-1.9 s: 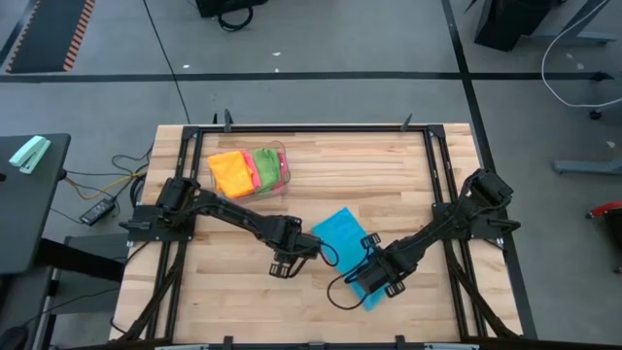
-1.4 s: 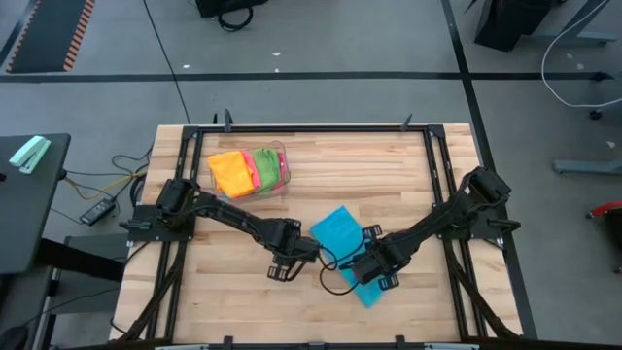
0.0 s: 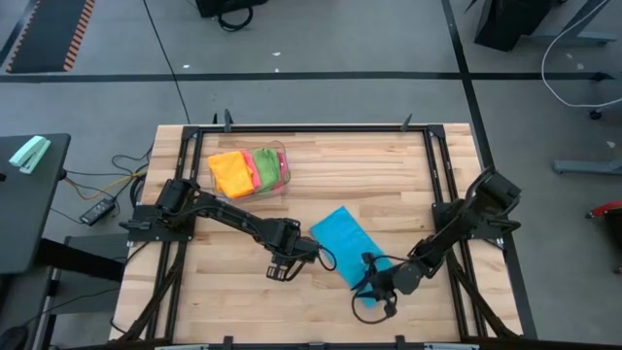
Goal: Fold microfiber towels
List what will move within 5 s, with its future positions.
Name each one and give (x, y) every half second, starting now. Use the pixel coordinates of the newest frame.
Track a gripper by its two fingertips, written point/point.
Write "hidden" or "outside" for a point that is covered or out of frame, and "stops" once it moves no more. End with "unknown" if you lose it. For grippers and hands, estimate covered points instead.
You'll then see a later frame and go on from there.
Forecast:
blue microfiber towel: (354, 255) (354, 255) (354, 255) (354, 255) (354, 255) (355, 255) (355, 256) (355, 256) (357, 258) (365, 269) (380, 288)
robot's right gripper: (353, 295)/(351, 288) (347, 288)/(345, 283) (346, 290)/(344, 285) (347, 283)/(345, 278) (363, 289)/(358, 278) (377, 301)/(366, 286) (382, 293)/(371, 280) (382, 291)/(373, 281) (377, 288)/(377, 288) (390, 303)/(390, 303) (404, 323)/(404, 323)

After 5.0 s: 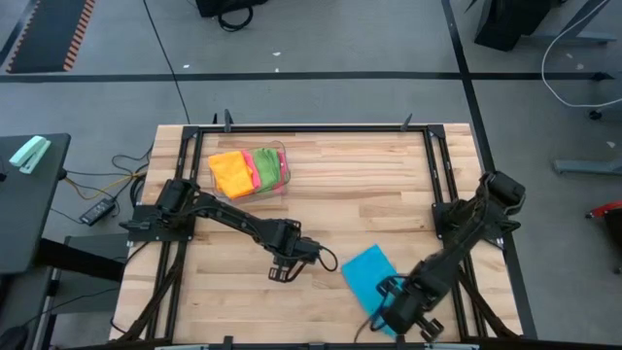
robot's right gripper: (404, 323)/(404, 323) (387, 301)/(387, 301) (377, 298)/(377, 297) (375, 299)/(374, 297) (378, 294)/(373, 284) (376, 306)/(370, 295) (364, 317)/(361, 308) (366, 305)/(364, 298) (375, 300)/(372, 293) (383, 303)/(380, 294) (390, 316)/(386, 305)

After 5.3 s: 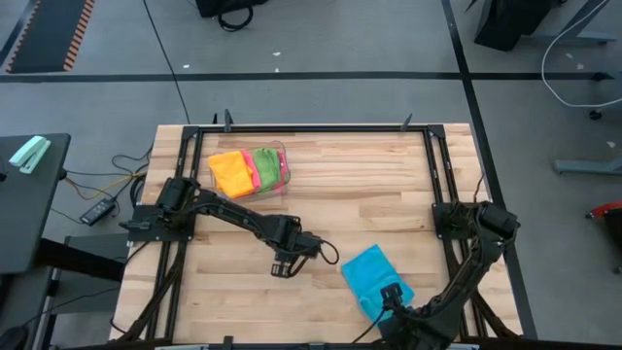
blue microfiber towel: (377, 286) (377, 286) (377, 286) (380, 289) (390, 305) (390, 314) (394, 320) (394, 320) (392, 317) stops
robot's right gripper: (392, 324)/(384, 307) (392, 320)/(384, 303) (389, 309)/(383, 298) (389, 311)/(389, 310) (403, 333)/(402, 332) (397, 330)/(396, 330) (400, 338)/(399, 338) (398, 336)/(398, 336) (391, 324)/(391, 324) (384, 319)/(381, 312) (386, 311)/(382, 302)

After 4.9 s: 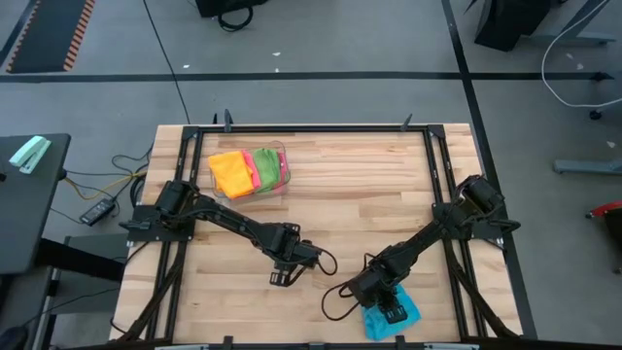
blue microfiber towel: (391, 314) (391, 314) (391, 314) (391, 313) (391, 312) (392, 311) (392, 311) (388, 306) (372, 277) (361, 246) (359, 227)
robot's left gripper: (291, 255)/(290, 262) (291, 255)/(290, 262) (292, 254)/(290, 261) (288, 254)/(287, 260) (288, 255)/(287, 261) (292, 255)/(291, 262) (292, 256)/(291, 262) (293, 256)/(292, 262) (310, 247)/(307, 253) (322, 254)/(319, 259) (337, 246)/(336, 251)
robot's right gripper: (386, 314)/(382, 305) (371, 296)/(367, 286) (363, 329)/(359, 318) (360, 318)/(357, 308) (360, 311)/(358, 300) (383, 312)/(379, 295) (388, 317)/(383, 298) (386, 308)/(386, 307) (370, 274)/(370, 273) (360, 246)/(360, 245) (362, 226)/(362, 225)

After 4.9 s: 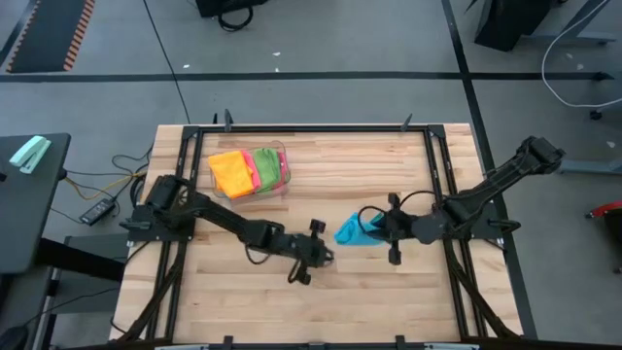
blue microfiber towel: (361, 230) (354, 215) (354, 214) (348, 214) (340, 211) (333, 207) (309, 190) (282, 161) (273, 148) (266, 157) (267, 161)
robot's left gripper: (334, 253)/(332, 257) (343, 223)/(344, 235) (347, 208)/(349, 231) (349, 204)/(351, 221) (349, 206)/(350, 213) (346, 207)/(347, 210) (320, 190)/(321, 193) (292, 161)/(292, 163) (282, 147)/(282, 148) (276, 161)/(277, 163) (276, 163)/(277, 169)
robot's right gripper: (362, 231)/(362, 230) (358, 213)/(358, 212) (356, 211)/(356, 210) (351, 213)/(351, 211) (348, 211)/(348, 210) (353, 218)/(356, 203) (362, 217)/(365, 201) (359, 220)/(362, 205) stops

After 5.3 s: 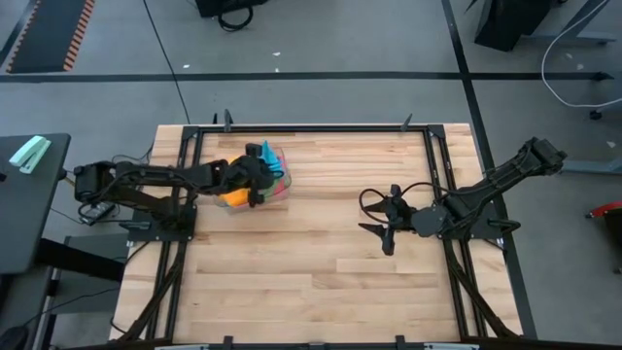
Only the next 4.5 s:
robot's left gripper: (274, 164)/(274, 171) (271, 172)/(272, 181) (270, 171)/(274, 186) (273, 165)/(279, 182) (270, 159)/(276, 172) (269, 161)/(275, 173) (269, 167)/(274, 177) (269, 158)/(274, 168) (282, 203)/(281, 213) (268, 203)/(268, 210)

